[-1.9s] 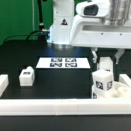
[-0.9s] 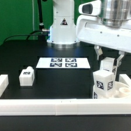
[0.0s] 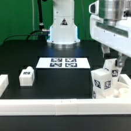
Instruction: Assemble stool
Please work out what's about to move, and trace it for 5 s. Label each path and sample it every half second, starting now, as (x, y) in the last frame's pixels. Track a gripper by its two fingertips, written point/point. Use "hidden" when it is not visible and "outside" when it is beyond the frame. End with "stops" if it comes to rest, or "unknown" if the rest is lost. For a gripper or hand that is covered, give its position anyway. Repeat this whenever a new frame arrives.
gripper: (110, 60)/(117, 64) (108, 50)/(128, 55) (104, 48)/(130, 50) (104, 49)/(129, 48) (110, 51)/(129, 47) (117, 52)/(122, 46) (122, 55)/(115, 48) (122, 63)/(110, 55) (117, 66)/(107, 57) (114, 68)/(105, 60) (110, 67)/(106, 62)

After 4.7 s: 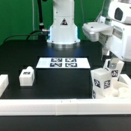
white stool leg: (113, 72) (111, 73) (107, 73) (107, 74) (106, 74) (106, 75) (109, 76) stops
white stool leg: (102, 83) (102, 83) (102, 84) (101, 84) (98, 83) (97, 82) (98, 81) stops
round white stool seat: (112, 93) (111, 93) (109, 93) (109, 93) (108, 93) (108, 93) (111, 93) (112, 94) stops
gripper: (111, 67)/(106, 62) (106, 66)/(105, 61) (101, 66)/(105, 62) (99, 65)/(108, 64) (98, 64)/(110, 64) (101, 64)/(113, 66) (106, 64)/(117, 67) (106, 63)/(123, 68) (106, 59)/(127, 63) (102, 54)/(129, 54) (105, 54)/(126, 51)

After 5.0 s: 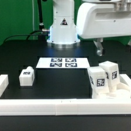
white stool leg: (98, 81) (98, 81) (98, 81) (98, 81) (98, 81) (98, 81) (98, 81) (98, 81) (98, 81) (97, 81) (95, 79)
round white stool seat: (112, 94) (112, 94) (112, 94) (112, 94) (112, 94) (112, 94) (112, 94) (112, 94) (111, 94) (111, 94) (108, 93)
gripper: (105, 54)/(126, 51) (107, 55)/(122, 50) (114, 56)/(115, 50) (122, 59)/(110, 52) (123, 61)/(107, 54) (118, 67)/(102, 59) (115, 70)/(103, 63) (112, 69)/(105, 64) (108, 68)/(106, 64) (106, 66)/(109, 63) (104, 65)/(113, 64)

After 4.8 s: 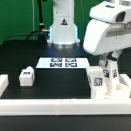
white stool leg: (110, 75) (111, 75) (113, 75) (118, 74) (121, 74) (120, 73) (120, 72) stops
white stool leg: (96, 81) (92, 77) (90, 73) (97, 70) (101, 67) (101, 67) (100, 66) stops
round white stool seat: (110, 94) (105, 92) (101, 91) (104, 88) (106, 86) (105, 85) (104, 84) stops
gripper: (105, 65)/(111, 63) (104, 65)/(114, 64) (108, 64)/(121, 65) (114, 63)/(125, 66) (123, 62)/(130, 66) (129, 63)/outside (129, 61)/outside (126, 46)/outside (117, 46)/outside (90, 43)/(106, 44) (69, 44)/(90, 43)

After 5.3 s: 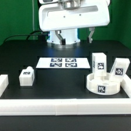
gripper: (65, 44)/(87, 43) (50, 50)/(71, 50) (40, 53)/(61, 52) (14, 60)/(37, 59) (13, 61)/(36, 60) (16, 66)/(39, 64) (18, 66)/(40, 66) (18, 66)/(40, 66) (20, 66)/(41, 68) (18, 70)/(39, 69) (15, 72)/(36, 71)

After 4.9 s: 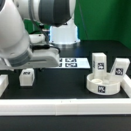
white stool leg: (27, 77) (27, 77) (27, 77) (33, 76) (39, 75) (44, 74) (47, 74) (51, 72) (56, 64) (70, 58) (81, 59)
gripper: (16, 71)/(37, 70) (15, 76)/(36, 75) (16, 76)/(37, 76) (28, 78)/(39, 78) (37, 72)/(49, 72) (36, 74)/(48, 75) (41, 69)/(53, 70) (45, 66)/(59, 67) (49, 61)/(63, 62) (64, 52)/(78, 52) (73, 54)/(86, 54)

